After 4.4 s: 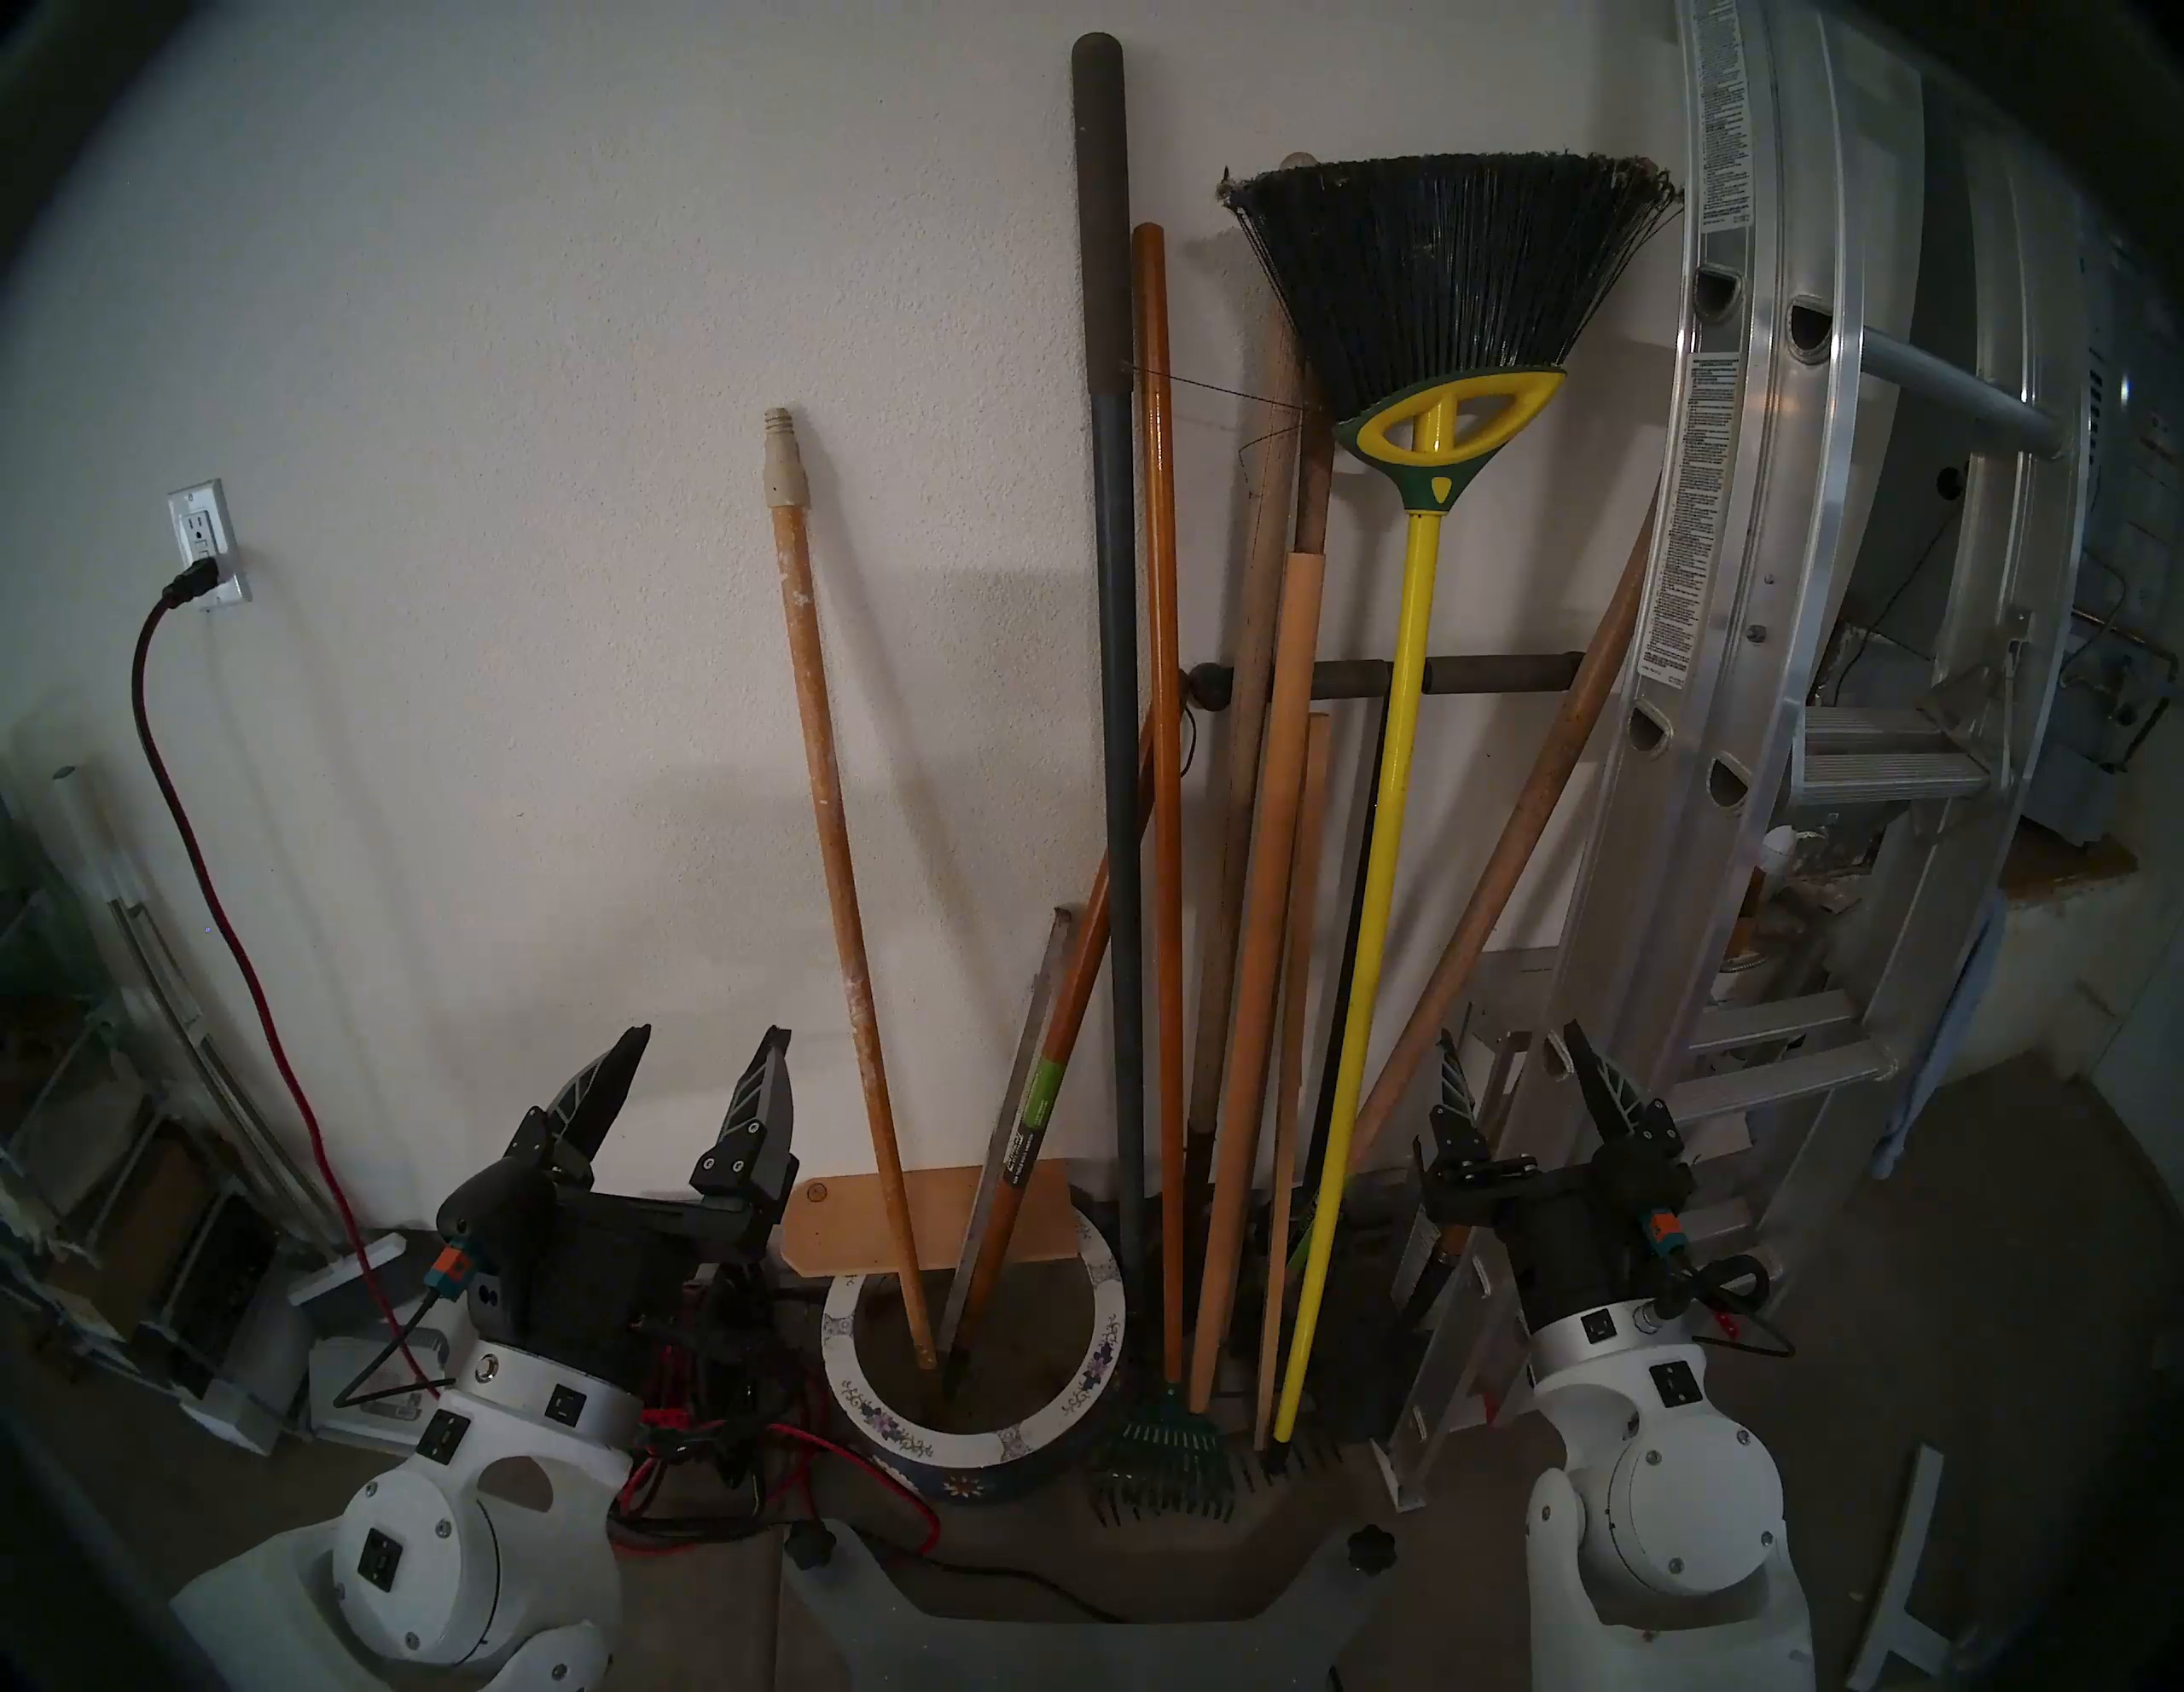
robot's left gripper: (649, 1032)/(771, 1031) (608, 1063)/(734, 1055) (557, 1112)/(691, 1103) (506, 1163)/(644, 1162) (493, 1158)/(632, 1160) (486, 1152)/(625, 1155) (482, 1150)/(620, 1153) (483, 1155)/(619, 1158) (482, 1157)/(617, 1163) (481, 1161)/(615, 1169) (476, 1167)/(608, 1178)
robot's right gripper: (1561, 1036)/(1441, 1036) (1556, 1039)/(1437, 1040) (1493, 1053)/(1381, 1057) (1426, 1081)/(1326, 1086) (1423, 1097)/(1329, 1102) (1442, 1122)/(1356, 1128) (1413, 1104)/(1333, 1113) (1378, 1081)/(1302, 1093) (1335, 1070)/(1325, 1072) (1336, 1072)/(1327, 1073) (1340, 1089)/(1330, 1090)

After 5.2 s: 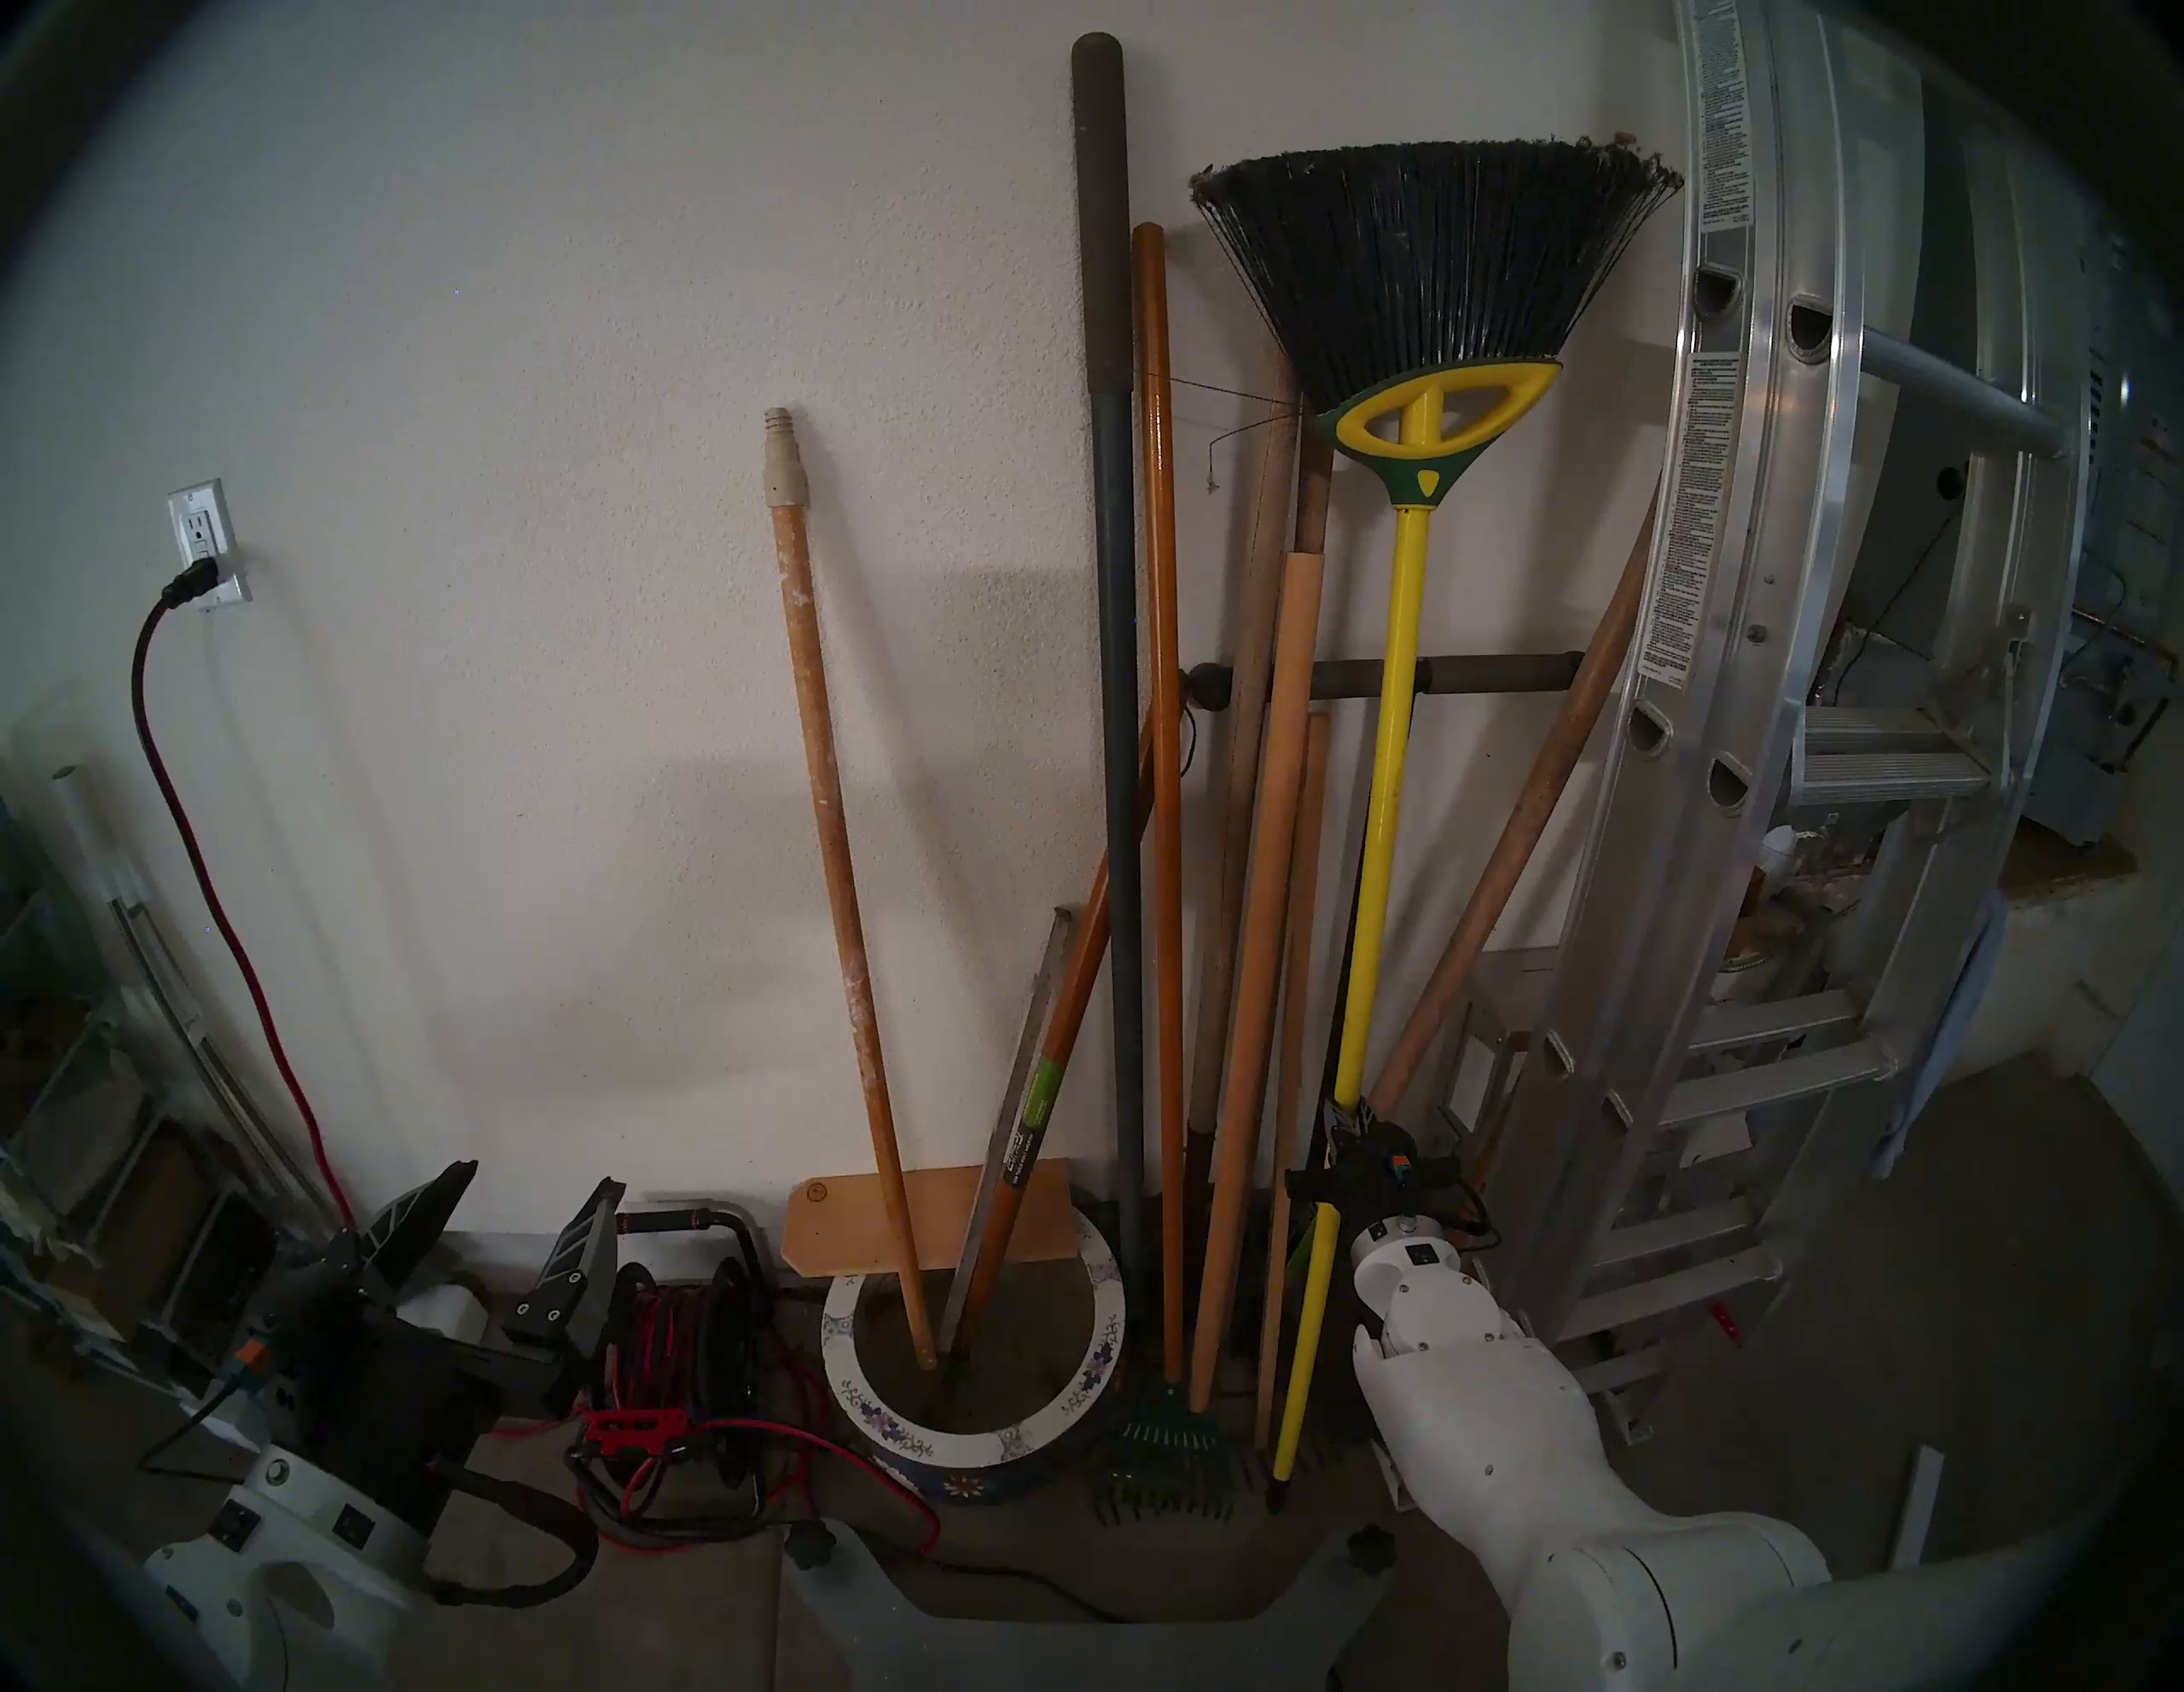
yellow broom with black bristles: (1389, 754) (1388, 723) (1386, 693) (1387, 671) (1393, 680) (1399, 690) (1398, 698) (1350, 686) (1265, 660) (1203, 634) (1181, 604)
robot's left gripper: (475, 1169)/(606, 1181) (472, 1175)/(602, 1188) (470, 1180)/(599, 1193) (470, 1184)/(598, 1199) (469, 1189)/(597, 1205) (468, 1194)/(595, 1210) (465, 1195)/(591, 1212) (460, 1195)/(586, 1214) (456, 1197)/(582, 1217) stops
robot's right gripper: (1343, 1090)/(1333, 1091) (1363, 1062)/(1352, 1062) (1373, 1010)/(1362, 1010) (1369, 991)/(1356, 991) (1373, 969)/(1360, 969) (1381, 989)/(1367, 988) (1395, 1002)/(1380, 1002) (1352, 975)/(1338, 976) (1263, 935)/(1249, 938) (1188, 903)/(1175, 906) (1155, 860)/(1142, 863)

